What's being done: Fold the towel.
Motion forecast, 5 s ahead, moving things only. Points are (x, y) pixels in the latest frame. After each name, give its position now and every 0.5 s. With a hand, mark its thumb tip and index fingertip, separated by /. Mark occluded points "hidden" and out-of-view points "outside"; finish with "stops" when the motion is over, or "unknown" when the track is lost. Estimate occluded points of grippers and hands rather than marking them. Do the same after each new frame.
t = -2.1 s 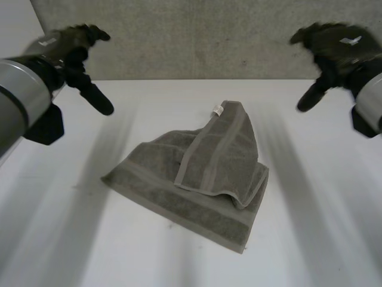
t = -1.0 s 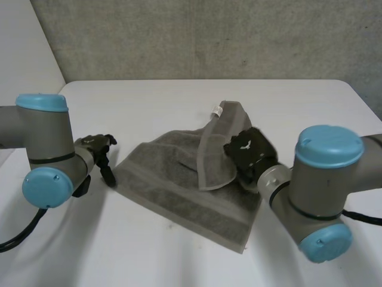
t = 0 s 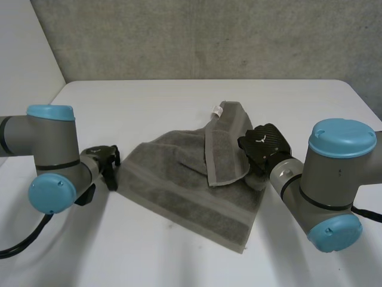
gray towel: (199, 175) (198, 175) (197, 175) (197, 175) (197, 175) (206, 183) (217, 193) (216, 146) (204, 77) (221, 172) (236, 200)
left robot hand: (114, 188)/(118, 164) (110, 173)/(116, 164) (114, 180)/(119, 166) (117, 189)/(123, 161) (114, 181)/(120, 169) (111, 164)/(118, 157) (108, 147)/(117, 139) (97, 103)/(106, 95) (89, 73)/(95, 66) (101, 149)/(107, 143) (99, 145)/(105, 138)
right robot hand: (255, 171)/(241, 146) (255, 171)/(241, 146) (255, 171)/(241, 146) (255, 171)/(241, 147) (254, 173)/(241, 148) (278, 161)/(265, 142) (308, 145)/(296, 134) (318, 116)/(309, 107) (295, 107)/(288, 97) (297, 223)/(280, 204) (308, 218)/(276, 180)

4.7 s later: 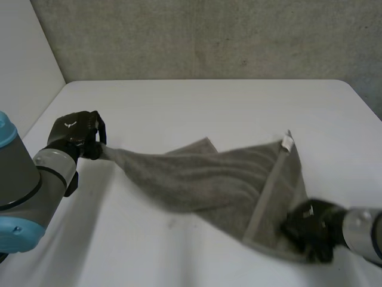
gray towel: (227, 189) (242, 208) (228, 199) (225, 200) (207, 113) (192, 107) (178, 121) (182, 123) stops
left robot hand: (97, 152)/(104, 145) (100, 141)/(106, 134) (94, 118)/(100, 111) (94, 119)/(100, 111) (79, 38)/(85, 29) (87, 79)/(92, 71) (100, 150)/(105, 142) (94, 145)/(99, 138) (89, 143)/(94, 135) (85, 142)/(90, 134) (85, 143)/(89, 135)
right robot hand: (310, 256)/(285, 230) (306, 193)/(270, 146) (299, 160)/(280, 124) (298, 169)/(285, 145) (312, 57)/(303, 44) (299, 93)/(285, 77) (280, 165)/(258, 142) (284, 142)/(279, 116) (266, 166)/(261, 141) (280, 148)/(279, 129) (277, 160)/(274, 137)

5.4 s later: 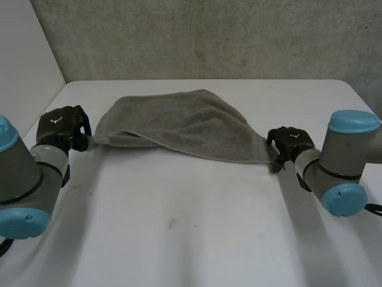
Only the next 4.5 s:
gray towel: (181, 126) (180, 124) (190, 118) (215, 164) (197, 98) (190, 110) (189, 138) (190, 141) stops
left robot hand: (84, 144)/(89, 136) (84, 144)/(89, 136) (54, 89)/(61, 79) (75, 103)/(81, 96) (76, 83)/(83, 75) (81, 132)/(90, 102) (91, 185)/(101, 134) (99, 199)/(110, 154) (101, 200)/(112, 165) (98, 193)/(107, 166)
right robot hand: (274, 170)/(269, 143) (278, 156)/(273, 146) (329, 65)/(319, 53) (332, 103)/(316, 93) (319, 59)/(308, 47) (306, 118)/(295, 106) (310, 156)/(300, 145) (320, 150)/(313, 141) (322, 151)/(316, 142) (321, 154)/(315, 145)

